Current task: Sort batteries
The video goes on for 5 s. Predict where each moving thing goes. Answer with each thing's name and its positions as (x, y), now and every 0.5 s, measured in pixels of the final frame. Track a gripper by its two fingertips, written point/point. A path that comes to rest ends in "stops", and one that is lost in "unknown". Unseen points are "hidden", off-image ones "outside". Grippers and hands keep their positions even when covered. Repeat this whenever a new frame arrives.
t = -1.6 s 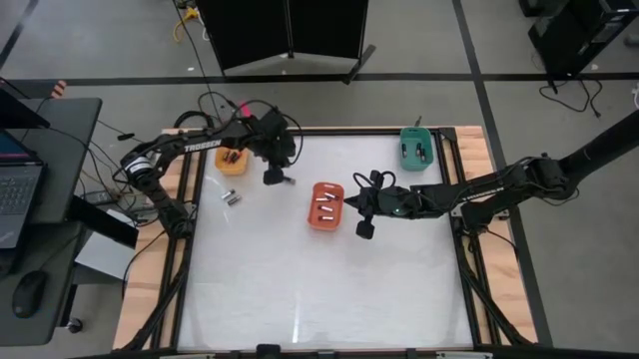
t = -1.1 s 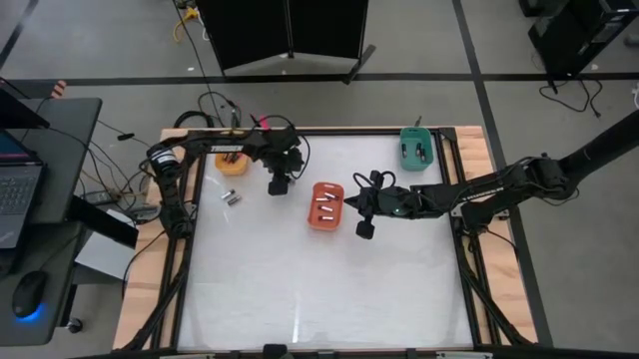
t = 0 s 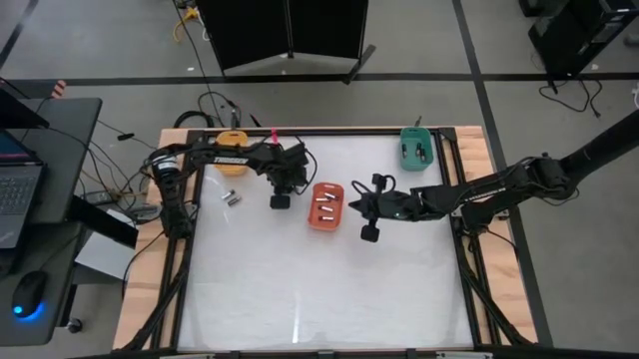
silver and black battery: hidden hidden (315, 195) (323, 198) (331, 199) (332, 198) hidden hidden hidden hidden hidden
robot's left gripper: (289, 188)/(289, 190) (308, 186)/(308, 189) (318, 195)/(318, 198) (325, 198)/(324, 201) (334, 199)/(334, 202) (336, 196)/(335, 202) (333, 193)/(334, 202) stops
robot's right gripper: (349, 205)/(350, 205) (348, 205)/(348, 204) (332, 200)/(333, 197) (328, 201)/(330, 192) (328, 199)/(329, 192) (327, 197)/(328, 193) (331, 171)/(333, 167) (389, 138)/(392, 135) (409, 137)/(412, 136) (405, 151)/(409, 149) (413, 154)/(419, 149)

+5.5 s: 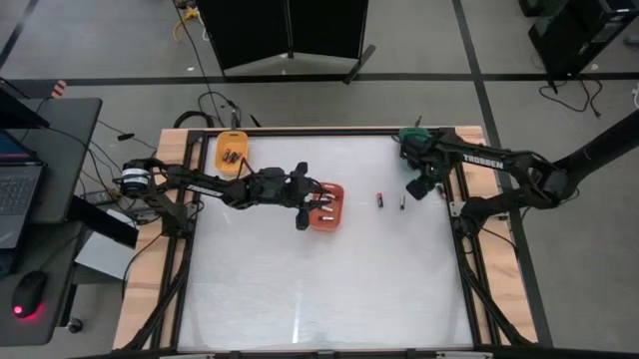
robot's right gripper: (428, 186)/(434, 182) (435, 193)/(440, 188) (436, 196)/(442, 192) (432, 199)/(435, 196) (423, 199)/(425, 197) (410, 173)/(413, 171) (419, 154)/(422, 153) (406, 152)/(409, 151) (402, 157)/(407, 153) (403, 166)/(405, 163) (416, 178)/(417, 178)

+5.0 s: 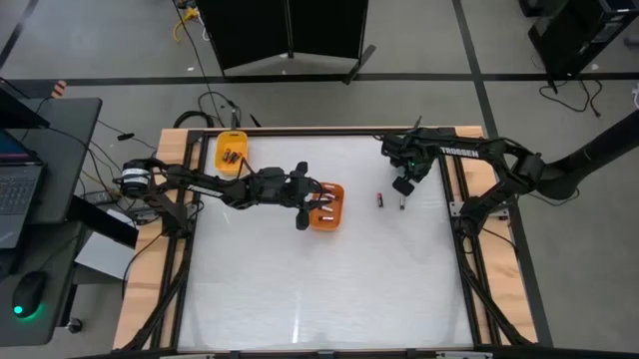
slim silver battery: (402, 202) hidden hidden hidden hidden hidden hidden hidden (326, 213) stops
robot's left gripper: (331, 192)/(332, 201) (331, 192)/(332, 201) (330, 193)/(330, 199) (320, 197)/(320, 197) (314, 198)/(314, 199) (312, 195)/(312, 195) (299, 195)/(299, 196) (280, 201)/(280, 202) (267, 205)/(267, 205) (250, 210)/(250, 211) (240, 200)/(245, 206)
robot's right gripper: (416, 178)/(417, 178) (425, 172)/(426, 171) (404, 179)/(405, 178) (384, 200)/(387, 198) (398, 208)/(406, 204) (399, 208)/(401, 206) (343, 207)/(345, 205) (327, 204)/(328, 202) stops

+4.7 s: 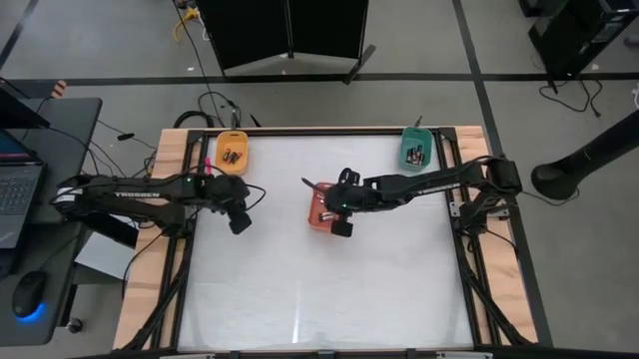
robot's left gripper: (244, 207)/(246, 209) (237, 197)/(244, 205) (235, 200)/(242, 208) (244, 208)/(245, 210) (302, 195)/(303, 197) (316, 186)/(316, 188) (329, 189)/(328, 192) stops
robot's right gripper: (330, 205)/(330, 204) (331, 206)/(331, 205) (330, 207)/(330, 207) (340, 207)/(340, 207) (340, 209)/(340, 209) (327, 201)/(328, 198) stops

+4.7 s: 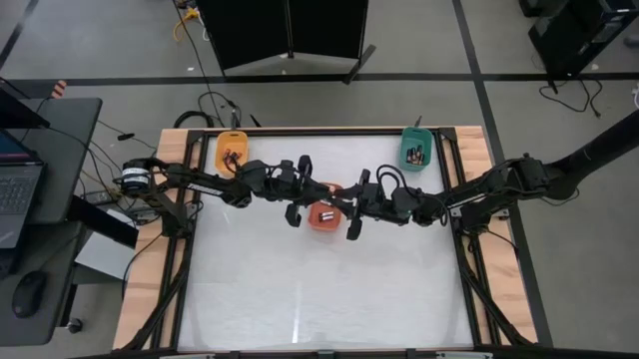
silver and black battery: (332, 194) hidden hidden hidden hidden hidden hidden (416, 160) stops
robot's left gripper: (333, 191)/(332, 194) (334, 189)/(333, 194) (327, 174)/(327, 182) (306, 176)/(306, 182) (292, 183)/(293, 188) (293, 182)/(294, 188) (295, 182)/(296, 186) (294, 188)/(294, 190) stops
robot's right gripper: (326, 198)/(328, 191) (327, 196)/(328, 193) (362, 164)/(365, 161) (404, 149)/(407, 148) (409, 161)/(412, 160) (410, 157)/(418, 155) (384, 183)/(391, 180) (379, 207)/(386, 204) (382, 207)/(383, 206) (378, 204)/(380, 202) (365, 196)/(374, 193)

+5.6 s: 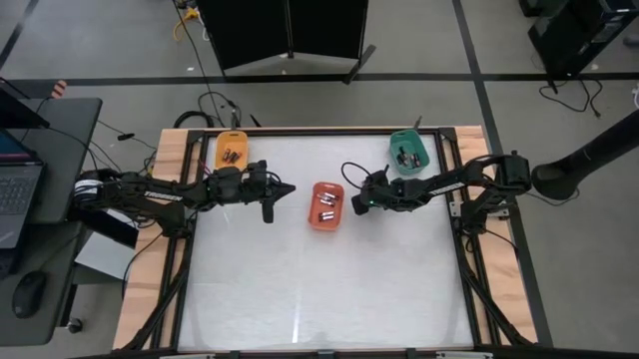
black and red battery: hidden hidden hidden (325, 195) (324, 197) (324, 197) (325, 198) (309, 187) hidden hidden hidden
robot's left gripper: (296, 187)/(296, 188) (297, 188)/(297, 189) (295, 189)/(295, 195) (296, 186)/(295, 194) (320, 194)/(317, 206) (330, 193)/(325, 206) (329, 198)/(328, 203) (316, 188)/(315, 192) (274, 159)/(275, 163) (241, 143)/(243, 145) (237, 151)/(239, 153)
robot's right gripper: (366, 192)/(370, 191) (356, 192)/(358, 190) (331, 199)/(332, 196) (328, 200)/(329, 196) (328, 203)/(329, 199) (328, 202)/(329, 198) (328, 204)/(329, 200) (331, 188)/(337, 176) (334, 187)/(338, 179) (337, 180)/(337, 179) (337, 182)/(338, 182)

